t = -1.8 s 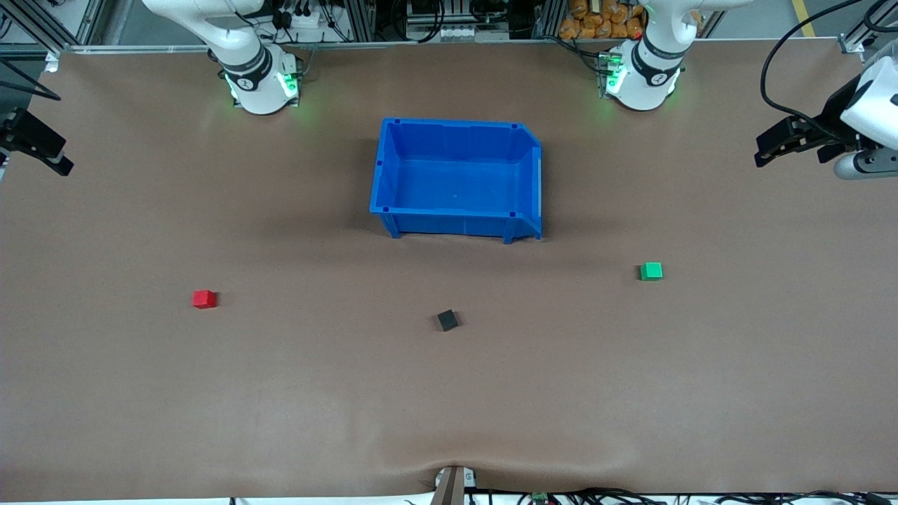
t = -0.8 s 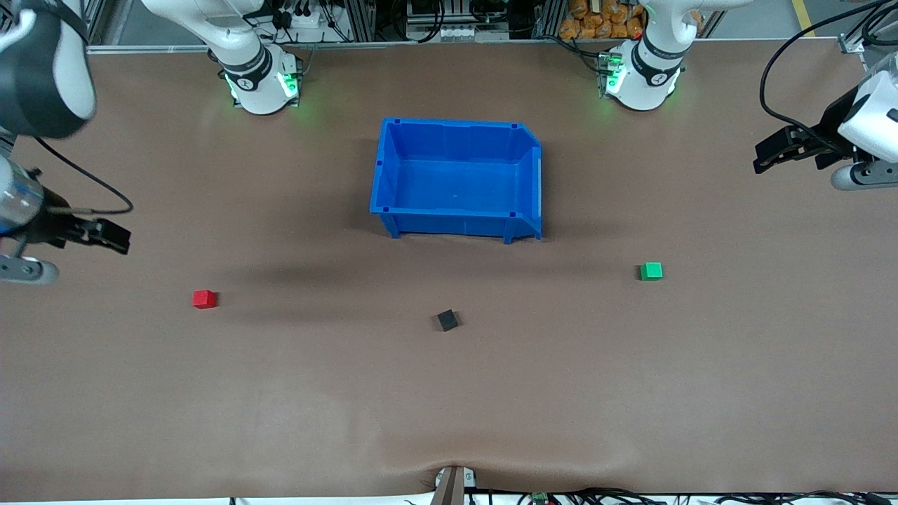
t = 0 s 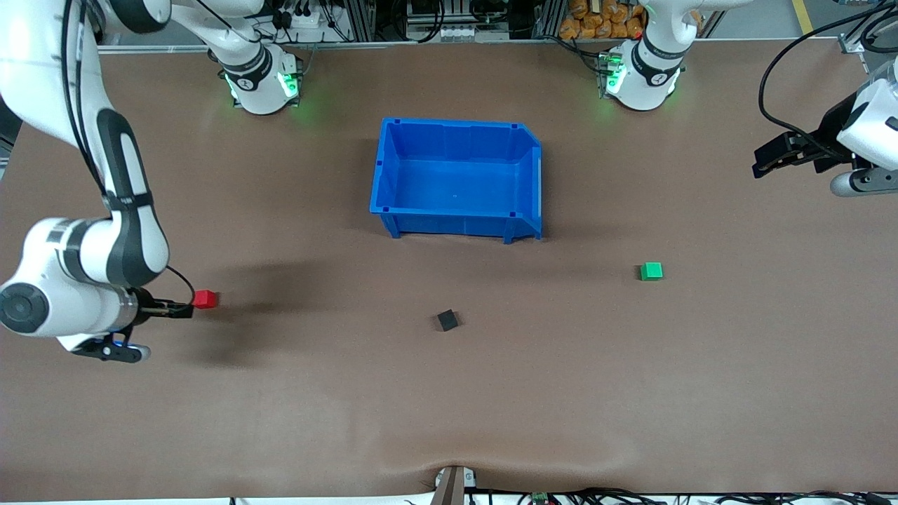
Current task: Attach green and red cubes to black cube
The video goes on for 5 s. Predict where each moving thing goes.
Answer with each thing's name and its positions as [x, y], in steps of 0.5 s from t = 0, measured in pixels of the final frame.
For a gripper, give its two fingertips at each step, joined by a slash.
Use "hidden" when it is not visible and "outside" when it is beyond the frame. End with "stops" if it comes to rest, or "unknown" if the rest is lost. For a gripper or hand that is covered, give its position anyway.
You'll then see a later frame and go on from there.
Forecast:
red cube: [205, 299] [205, 299] [210, 299] [216, 299] [279, 308] [344, 318] [392, 327] [424, 333] [439, 323] stops
left gripper: [192, 314]/[192, 304] [215, 317]/[216, 297] [215, 316]/[217, 296] [215, 314]/[219, 295] [275, 324]/[280, 302] [336, 333]/[342, 310] [384, 341]/[389, 318] [419, 344]/[421, 323] [434, 335]/[435, 313] [437, 332]/[438, 308] [412, 343]/[408, 306]
right gripper: [755, 151]/[755, 173] [751, 154]/[751, 174] [748, 158]/[749, 177] [745, 161]/[747, 180] [709, 195]/[712, 210] [673, 229]/[676, 242] [651, 252]/[655, 263] [643, 264]/[647, 275] stops

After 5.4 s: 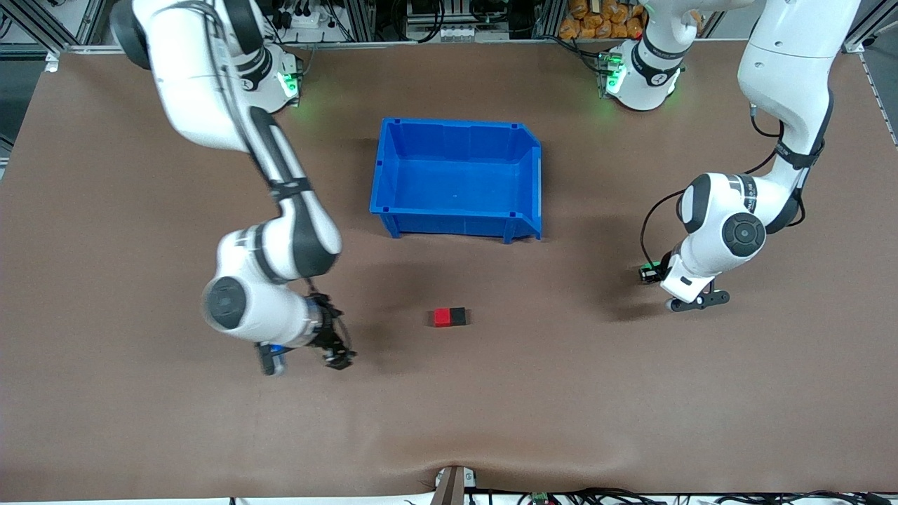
green cube: [648, 271] [650, 286] [602, 295] [557, 305] [514, 316] [488, 316] [480, 316] [478, 317] [477, 317] stops
left gripper: [349, 363]/[341, 314] [237, 348]/[214, 307] [140, 288]/[133, 270] [103, 240]/[101, 229] [113, 203]/[108, 183] [91, 180]/[84, 156] [79, 170]/[72, 145] stops
right gripper: [644, 267]/[647, 281] [654, 278]/[648, 297] [608, 286]/[607, 309] [564, 296]/[566, 321] [520, 307]/[525, 333] [493, 307]/[500, 333] [484, 306]/[491, 333] [482, 306]/[489, 334] [481, 306]/[488, 335] [477, 306]/[483, 334] [475, 302]/[481, 330]

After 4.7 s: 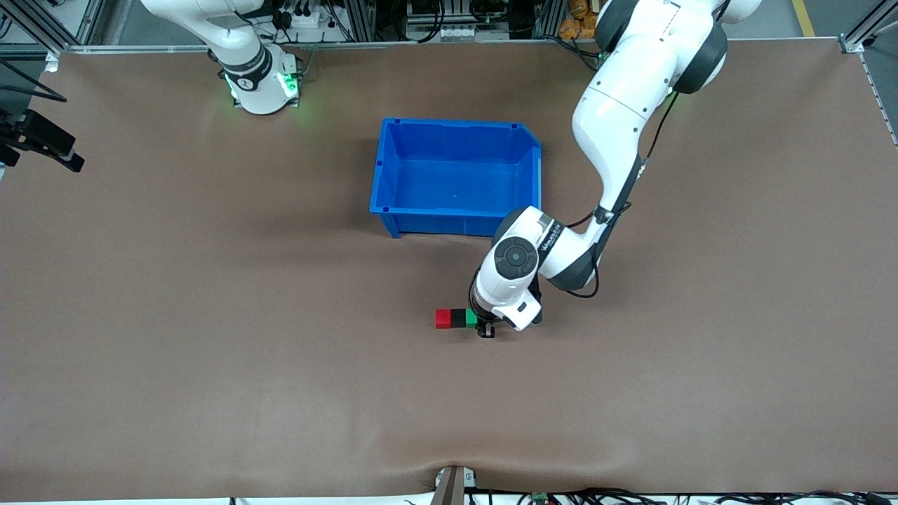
left gripper: [80, 167]/[74, 140] [79, 167]/[73, 140] [79, 167]/[73, 140] [79, 168]/[73, 141] [80, 168]/[73, 142] [79, 168]/[73, 142] [72, 167]/[65, 139] [64, 164]/[57, 136] stops
right gripper: [477, 306]/[483, 334] [474, 300]/[480, 328] [472, 296]/[478, 323] [481, 298]/[487, 327] [523, 299]/[525, 328] [588, 296]/[583, 320] [643, 289]/[646, 307] [702, 271]/[709, 284] [751, 218]/[753, 232] [759, 163]/[759, 183] [747, 147]/[748, 168]

